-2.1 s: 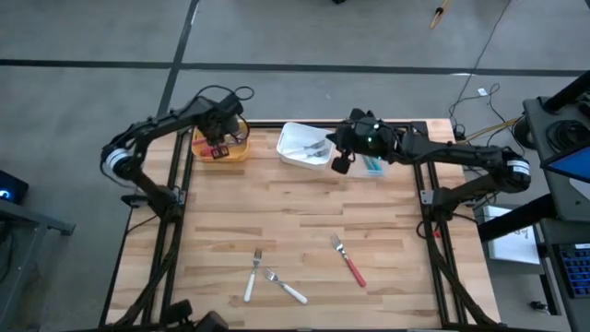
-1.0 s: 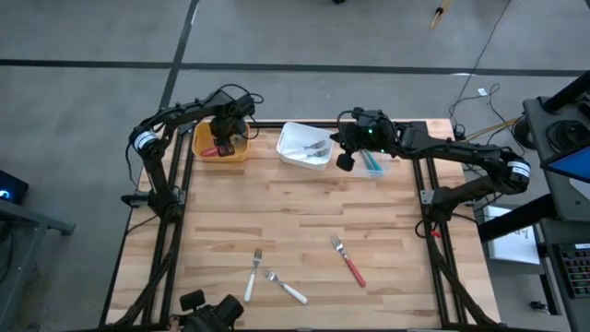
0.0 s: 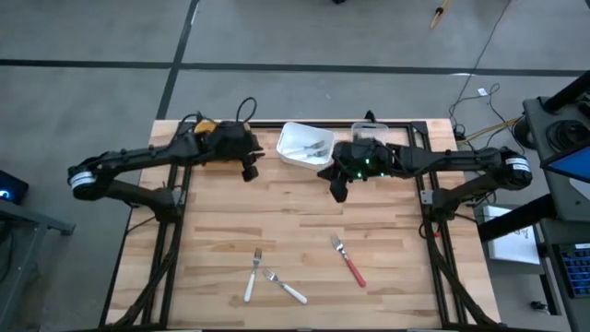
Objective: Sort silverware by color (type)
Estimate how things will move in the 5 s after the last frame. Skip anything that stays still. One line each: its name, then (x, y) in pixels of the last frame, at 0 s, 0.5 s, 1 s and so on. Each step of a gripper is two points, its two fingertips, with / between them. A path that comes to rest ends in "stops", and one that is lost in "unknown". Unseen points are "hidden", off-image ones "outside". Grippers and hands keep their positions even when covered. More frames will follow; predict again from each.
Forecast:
red-handled fork: (348, 261) (348, 261) (348, 261) (348, 261) (348, 261) (349, 261) (348, 255) (325, 219) (302, 182) (300, 162) (290, 146)
robot's left gripper: (263, 149)/(264, 153) (266, 157)/(268, 160) (276, 171)/(277, 175) (277, 181)/(278, 184) (278, 186)/(278, 190) (278, 187)/(279, 190) (278, 201)/(278, 205) (278, 202)/(278, 206) (280, 187)/(281, 193) (284, 158)/(289, 171) (289, 152)/(293, 161)
robot's right gripper: (317, 175)/(317, 175) (317, 212)/(317, 211) (338, 242)/(338, 241) (342, 253)/(347, 244) (340, 261)/(346, 253) (343, 261)/(348, 254) (342, 256)/(342, 255) (323, 214)/(323, 214) (301, 182)/(302, 181) (301, 155)/(302, 154) (292, 141)/(293, 141)

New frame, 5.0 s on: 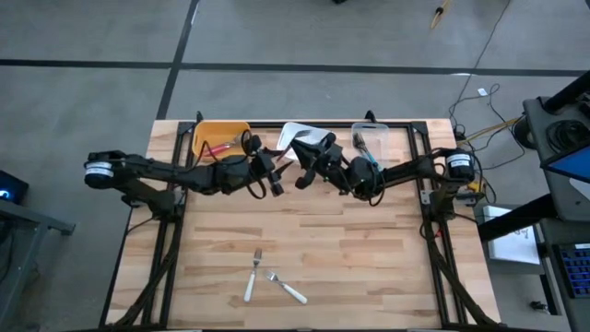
red-handled fork: (290, 146) (286, 136) (280, 144) (277, 154) (278, 155) (279, 155) (280, 156) (280, 154) (279, 151) (277, 151) (276, 155)
robot's left gripper: (289, 152)/(293, 161) (286, 145)/(286, 146) (277, 153)/(277, 153) (265, 164)/(265, 164) (267, 166)/(267, 166) (267, 166)/(267, 167) (266, 166)/(267, 167) (265, 160)/(266, 165) (259, 145)/(263, 157) (251, 141)/(257, 155) (251, 141)/(257, 155)
robot's right gripper: (292, 141)/(293, 141) (290, 133)/(292, 131) (288, 142)/(293, 133) (298, 152)/(301, 141) (296, 156)/(297, 145) (292, 152)/(292, 149) (292, 150)/(292, 150) (294, 150)/(294, 150) (300, 140)/(300, 140) (300, 148)/(300, 147) (296, 153)/(296, 153)

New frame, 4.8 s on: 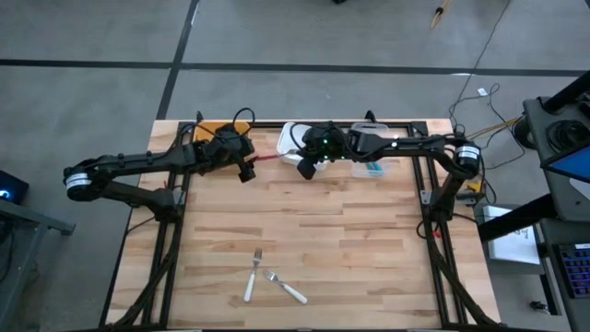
red-handled fork: (277, 156) (274, 154) (271, 152) (270, 152) (269, 151) (246, 147) (221, 141) (220, 141) (222, 142) stops
robot's left gripper: (251, 141)/(257, 155) (255, 140)/(262, 154) (276, 143)/(281, 157) (276, 146)/(278, 154) (273, 152)/(274, 153) (248, 143)/(248, 144) (220, 138)/(221, 139) (220, 144)/(220, 145) (221, 144)/(222, 146) (219, 141)/(222, 145) (216, 139)/(219, 143)
robot's right gripper: (297, 152)/(297, 152) (293, 151)/(293, 151) (292, 150)/(292, 150) (292, 150)/(292, 150) (291, 149)/(292, 148) (296, 145)/(300, 141) stops

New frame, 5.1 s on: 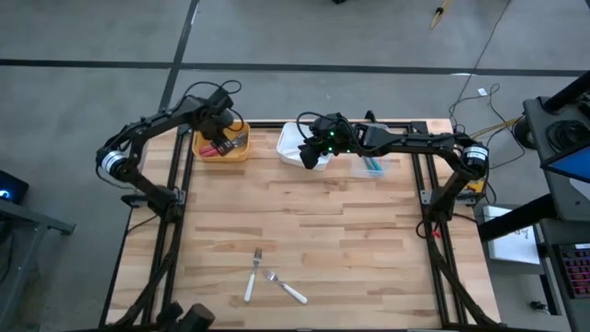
robot's left gripper: (215, 139)/(219, 143) (219, 155)/(223, 158) (245, 188)/(246, 193) (242, 211)/(241, 215) (241, 211)/(241, 215) (249, 217)/(247, 221) (244, 229)/(243, 232) (244, 217)/(243, 219) (242, 207)/(242, 210) stops
robot's right gripper: (299, 147)/(303, 142) (299, 148)/(304, 143) (298, 151)/(303, 146) (298, 152)/(302, 147) (295, 160)/(300, 154) (281, 168)/(285, 162) (282, 188)/(285, 181) (290, 206)/(293, 198) (289, 220)/(293, 212) (289, 236)/(293, 229) (270, 262)/(272, 254)

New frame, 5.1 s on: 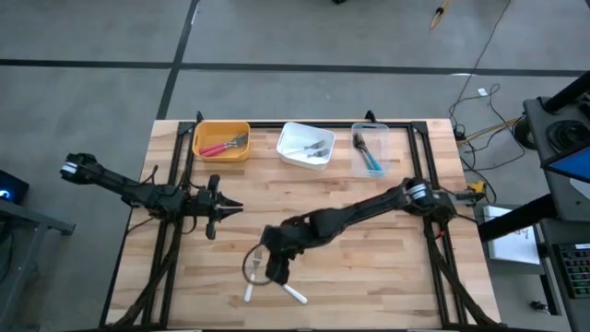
white-handled fork: (286, 287) (286, 287) (286, 287) (286, 287) (283, 288) (288, 283) hidden (309, 257) (308, 256) (305, 252) (303, 252)
robot's right gripper: (268, 266)/(271, 258) (275, 280)/(278, 270) (286, 291)/(288, 281) (286, 291)/(288, 282) (286, 287)/(286, 285) (294, 273)/(294, 271) (295, 235)/(295, 235) (302, 242)/(302, 242) (306, 263)/(308, 257) (301, 261)/(303, 253) (304, 253)/(306, 244)

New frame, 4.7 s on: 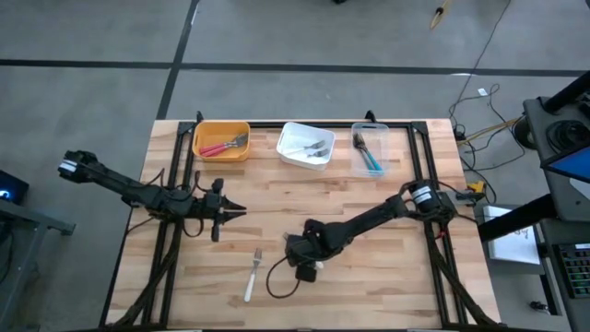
white-handled fork: (303, 251) (303, 252) (303, 251) (304, 246) (305, 243) (305, 243) (305, 243) (305, 243) (305, 243) (308, 240) (312, 238)
robot's right gripper: (301, 258)/(302, 249) (303, 252)/(305, 244) (299, 253)/(300, 248) (301, 245)/(301, 244) (301, 220)/(301, 219) (299, 226)/(299, 225) (306, 241)/(306, 237) (304, 250)/(303, 237) (300, 245)/(300, 242) (302, 240)/(301, 239) (302, 223)/(302, 223)

